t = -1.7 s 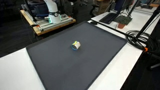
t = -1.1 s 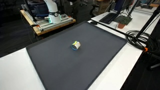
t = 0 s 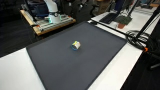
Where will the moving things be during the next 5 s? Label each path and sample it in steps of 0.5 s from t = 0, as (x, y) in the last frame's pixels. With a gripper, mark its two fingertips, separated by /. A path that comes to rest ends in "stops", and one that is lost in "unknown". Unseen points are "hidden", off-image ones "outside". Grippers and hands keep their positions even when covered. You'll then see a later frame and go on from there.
gripper: (80, 10)/(79, 12) (75, 20)/(73, 20) (75, 20)/(72, 20) (77, 27)/(72, 26) (78, 30)/(72, 28) (77, 32)/(71, 29) (77, 34)/(70, 31) (77, 39)/(70, 36) (77, 40)/(72, 37) (79, 41)/(72, 37) (77, 42)/(71, 37)

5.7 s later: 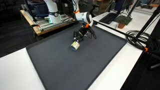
small colorful can with blue rim: (75, 46) (75, 46) (74, 45) (76, 41) (75, 41) (75, 41) (76, 41) (76, 42) (76, 42) (76, 43) (76, 45)
gripper: (75, 43)/(74, 42) (75, 43)/(74, 43) (74, 42)/(73, 41) (75, 38)/(75, 38) (75, 37)/(74, 37) (75, 38)/(74, 37) (75, 38)/(74, 37) (75, 38)/(74, 37) (75, 38)/(74, 37) (75, 40)/(75, 40) (75, 42)/(75, 42)

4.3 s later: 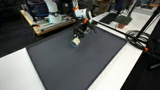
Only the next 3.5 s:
small colorful can with blue rim: (76, 42) (76, 45) (76, 46) (77, 47) stops
gripper: (75, 39)/(75, 39) (75, 41)/(75, 41) (75, 43)/(75, 42) (77, 44)/(73, 41) (80, 44)/(73, 38) (79, 37)/(72, 33) (81, 27)/(72, 25) (85, 14)/(76, 15)

